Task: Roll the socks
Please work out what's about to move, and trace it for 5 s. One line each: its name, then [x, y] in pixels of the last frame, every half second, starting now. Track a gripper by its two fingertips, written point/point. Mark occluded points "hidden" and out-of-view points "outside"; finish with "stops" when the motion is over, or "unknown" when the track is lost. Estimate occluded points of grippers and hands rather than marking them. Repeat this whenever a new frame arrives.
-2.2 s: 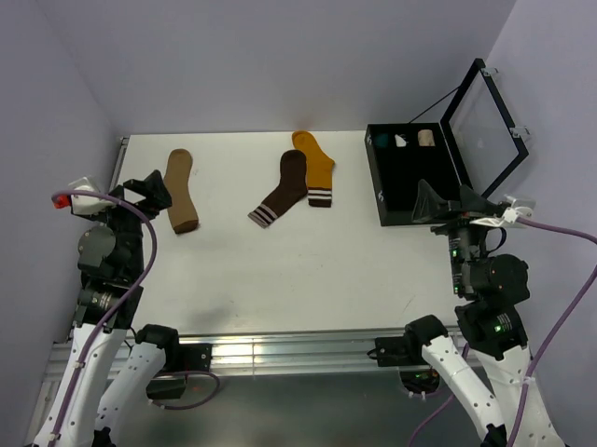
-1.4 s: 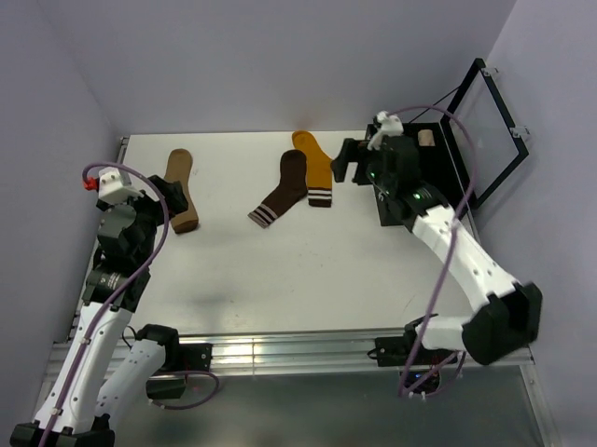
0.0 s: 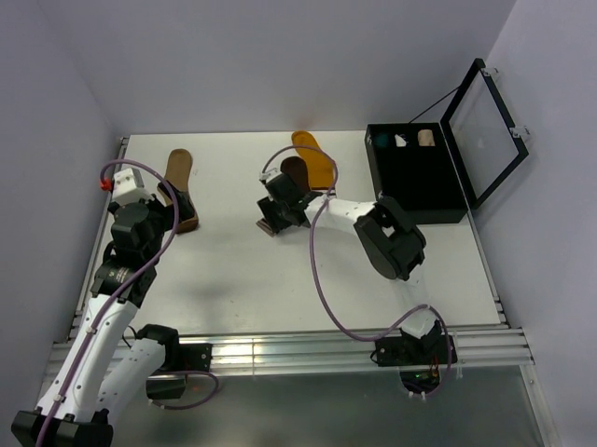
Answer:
dark brown striped sock: [286, 197] [290, 229] [291, 238] [291, 239] [291, 239] [290, 238] [290, 235] stops
robot's left gripper: [153, 205]/[185, 193] [158, 206]/[191, 195] [154, 207]/[187, 195] [156, 208]/[188, 196] [159, 208]/[191, 197] [159, 208]/[191, 197] [161, 209]/[193, 198] [183, 217]/[211, 205] [211, 249]/[232, 235] [228, 264]/[242, 255] [244, 264]/[254, 258]
robot's right gripper: [273, 226]/[289, 217] [276, 260]/[294, 250] [267, 268]/[283, 255] [269, 290]/[280, 277] [266, 288]/[274, 277] [269, 276]/[271, 274] [265, 274]/[265, 274] [266, 263]/[266, 263] stops

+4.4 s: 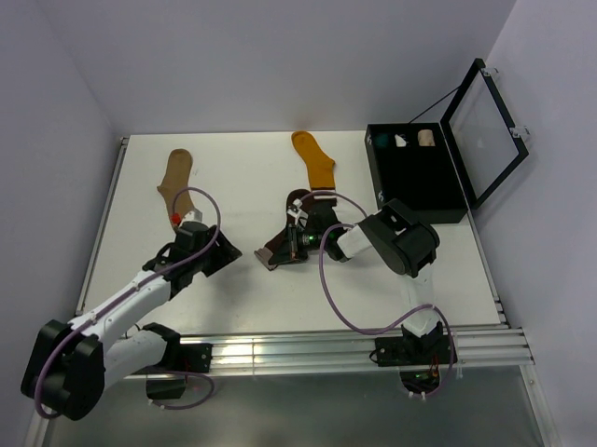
robot's left gripper: [226, 261]/[240, 253] [242, 265]/[253, 259] [248, 258]/[257, 253] [249, 255]/[259, 250] [251, 253]/[260, 249] [255, 252]/[263, 249] [256, 252]/[264, 249] [256, 252]/[264, 249] [256, 252]/[264, 249] [256, 252]/[264, 249] [239, 252]/[257, 244]
robot's right gripper: [270, 262]/[270, 262] [270, 262]/[270, 262] [270, 262]/[270, 262] [270, 262]/[270, 262] [270, 261]/[271, 262] [271, 254]/[280, 255] [273, 246]/[280, 243] [271, 259]/[276, 255] [275, 261]/[280, 257] [272, 263]/[278, 258] [272, 261]/[272, 261]

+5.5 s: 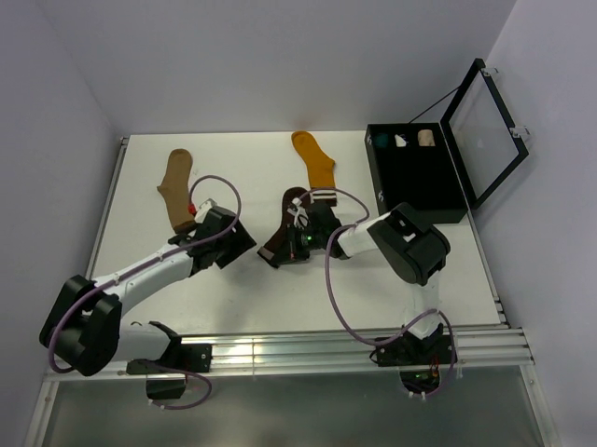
robot's left gripper: [237, 255]/[254, 243] [248, 260]/[260, 251] [258, 256]/[261, 254] [259, 254]/[261, 253] [260, 253]/[261, 252] [260, 253]/[261, 252] [260, 253]/[261, 252] [260, 253]/[261, 252] [259, 253]/[262, 252] [247, 249]/[263, 237] [250, 254]/[265, 242]
robot's right gripper: [272, 263]/[272, 263] [270, 265]/[270, 265] [271, 264]/[274, 264] [273, 261]/[285, 255] [267, 268]/[277, 259] [269, 270]/[279, 261] [264, 264]/[274, 254] [266, 269]/[275, 260] [271, 265]/[271, 265] [273, 262]/[273, 262] [277, 261]/[277, 261]

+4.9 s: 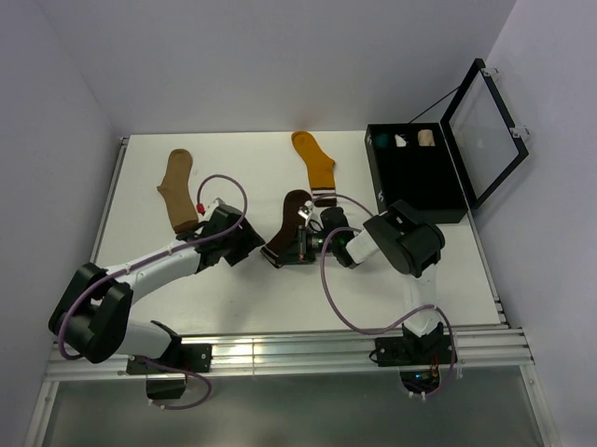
robot's left gripper: [248, 254]/[263, 241] [253, 257]/[266, 247] [262, 253]/[266, 250] [261, 252]/[263, 250] [259, 251]/[262, 250] [259, 252]/[262, 250] [255, 253]/[265, 248] [245, 254]/[263, 241] [248, 256]/[264, 244] [255, 255]/[268, 244] [263, 251]/[267, 248]
robot's right gripper: [276, 262]/[276, 262] [277, 261]/[277, 261] [278, 261]/[278, 261] [275, 253]/[287, 249] [267, 267]/[277, 256] [265, 267]/[275, 257] [270, 260]/[270, 260] [272, 260]/[272, 260] stops

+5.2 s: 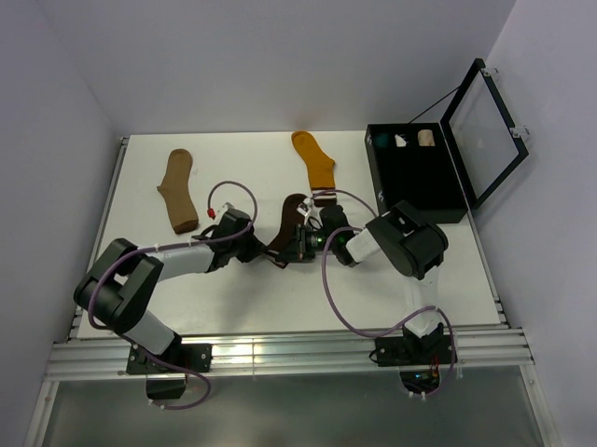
robot's left gripper: [265, 249]/[266, 248] [266, 246]/[267, 246] [266, 246]/[267, 246] [266, 246]/[267, 245] [254, 250]/[270, 240] [255, 247]/[271, 234] [258, 251]/[271, 241] stops
robot's right gripper: [277, 258]/[278, 258] [274, 252]/[286, 245] [273, 267]/[285, 255] [277, 263]/[280, 259] [276, 259]/[276, 259] [280, 257]/[280, 257] [280, 257]/[280, 257] [282, 254]/[283, 254] [277, 250]/[288, 243] [274, 262]/[284, 253] [280, 255]/[280, 255]

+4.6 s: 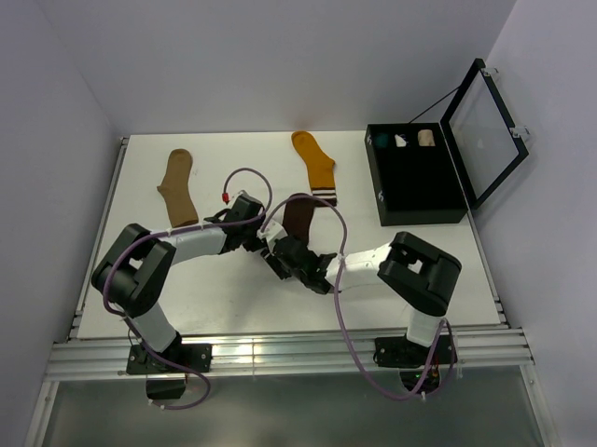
robot's left gripper: [269, 243]/[272, 241] [265, 245]/[275, 239] [255, 245]/[275, 232] [257, 248]/[275, 237] [259, 250]/[276, 239] [260, 248]/[277, 237] [264, 247]/[274, 240] [268, 244]/[271, 242] [265, 242]/[267, 241] stops
robot's right gripper: [274, 261]/[283, 253] [279, 255]/[279, 255] [281, 254]/[281, 254] [285, 254]/[285, 254] [285, 254]/[285, 254] [283, 253]/[283, 253] [282, 253]/[282, 253] [280, 249]/[286, 247] [271, 255]/[283, 244] [270, 262]/[280, 251] [274, 252]/[274, 252]

